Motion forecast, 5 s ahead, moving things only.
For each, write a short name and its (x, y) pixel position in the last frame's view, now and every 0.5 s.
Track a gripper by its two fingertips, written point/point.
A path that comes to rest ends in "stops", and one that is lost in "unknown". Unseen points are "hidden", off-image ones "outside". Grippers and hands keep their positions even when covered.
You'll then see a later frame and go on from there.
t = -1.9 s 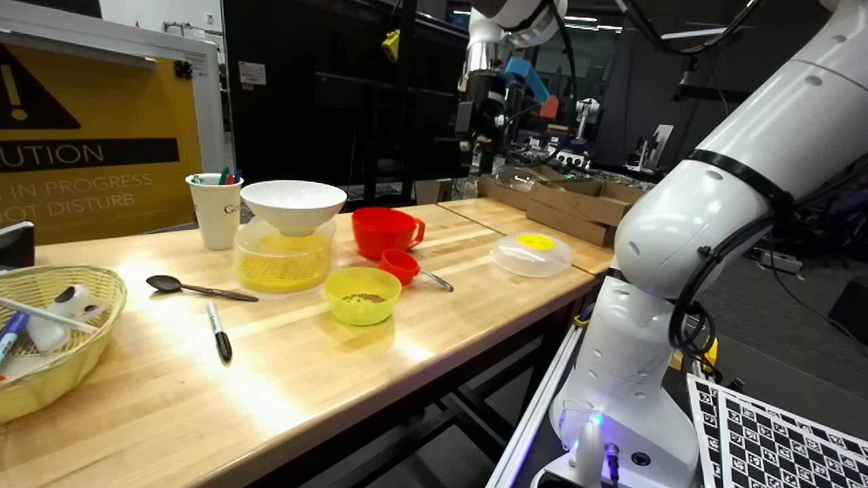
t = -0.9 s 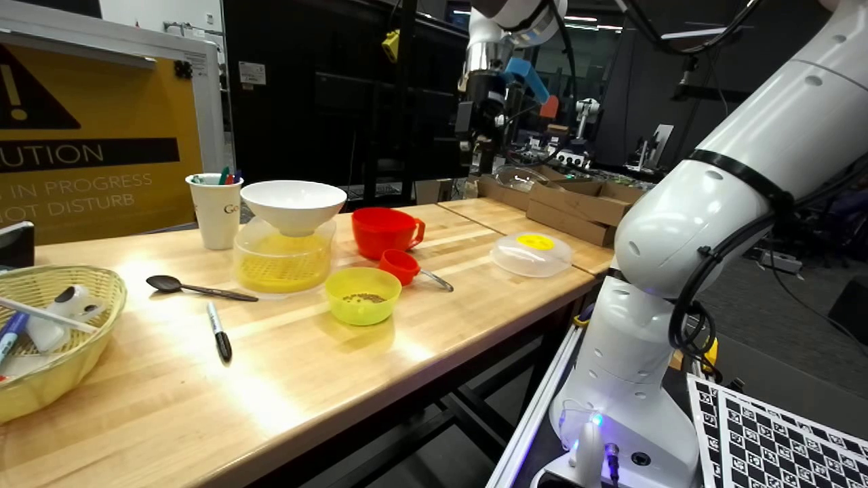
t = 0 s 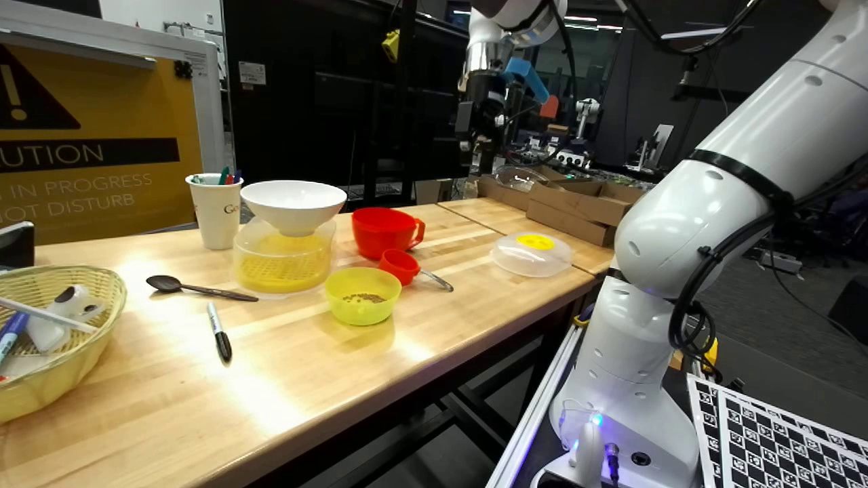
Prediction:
gripper: (485, 174)/(467, 166) (483, 175)/(464, 168) (478, 182)/(460, 176) (469, 198)/(452, 193) (470, 215)/(454, 213) (473, 229)/(459, 230) (476, 235)/(466, 242) (472, 241)/(459, 249) (456, 240)/(433, 248) (445, 233)/(414, 237) (448, 235)/(416, 238)

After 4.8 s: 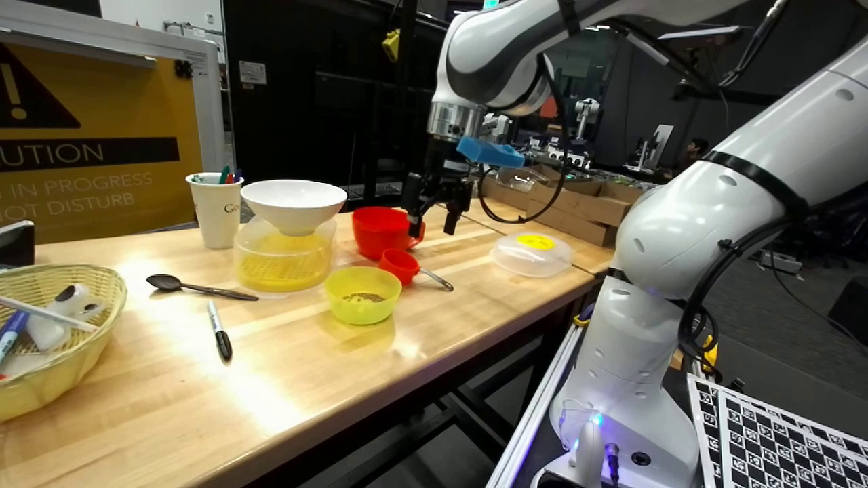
gripper: (446, 234)/(414, 237) (451, 240)/(418, 242) (458, 244)/(430, 251) (461, 243)/(441, 253) (458, 242)/(447, 255) (453, 239)/(444, 253) (451, 241)/(446, 256) (448, 244)/(444, 259) (446, 250)/(438, 264) (440, 251)/(429, 265) (441, 247)/(431, 260)

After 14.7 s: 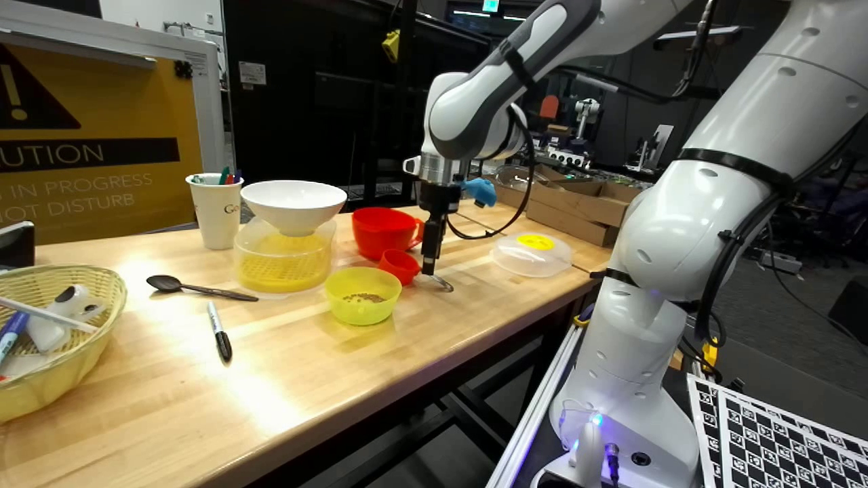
red measuring cup with metal handle: (408, 270) (408, 270) (408, 270) (408, 269) (408, 268) (413, 257) (420, 242) (426, 227) (432, 219) (435, 210) (410, 195)
gripper: (433, 259)/(428, 274) (433, 263)/(430, 279) (429, 267)/(427, 283) (427, 276)/(426, 283) (427, 278)/(426, 281) (426, 276)/(426, 279) (428, 260)/(428, 263) (443, 239)/(443, 242) (452, 225)/(452, 228) (453, 221)/(453, 224) (432, 199)/(432, 202)

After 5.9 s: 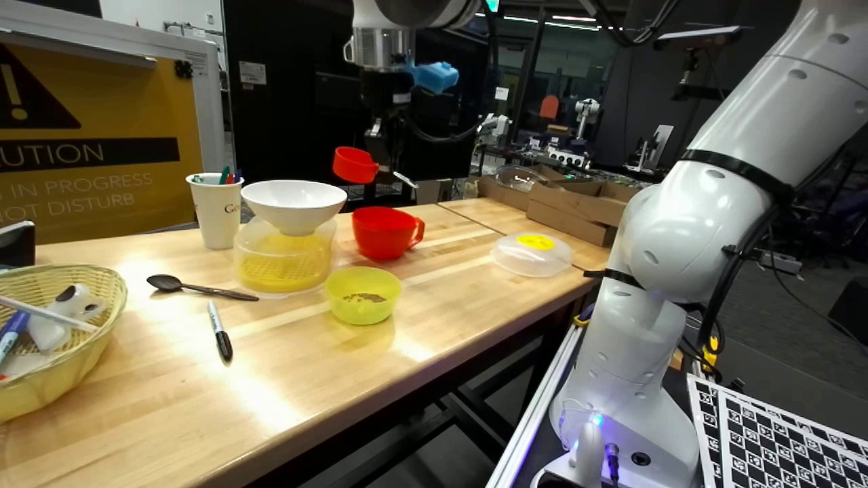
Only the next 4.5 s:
red measuring cup with metal handle: (366, 168) (350, 163) (335, 158) (321, 153) (338, 150) (354, 147) (348, 141) (331, 149) (324, 149) (321, 136)
gripper: (391, 181)/(388, 184) (369, 173)/(365, 175) (347, 168)/(341, 171) (340, 169)/(333, 171) (356, 166)/(349, 168) (377, 158)/(371, 161) (372, 150)/(367, 154) (351, 163)/(346, 167) (349, 170)/(344, 174) (350, 138)/(345, 143)

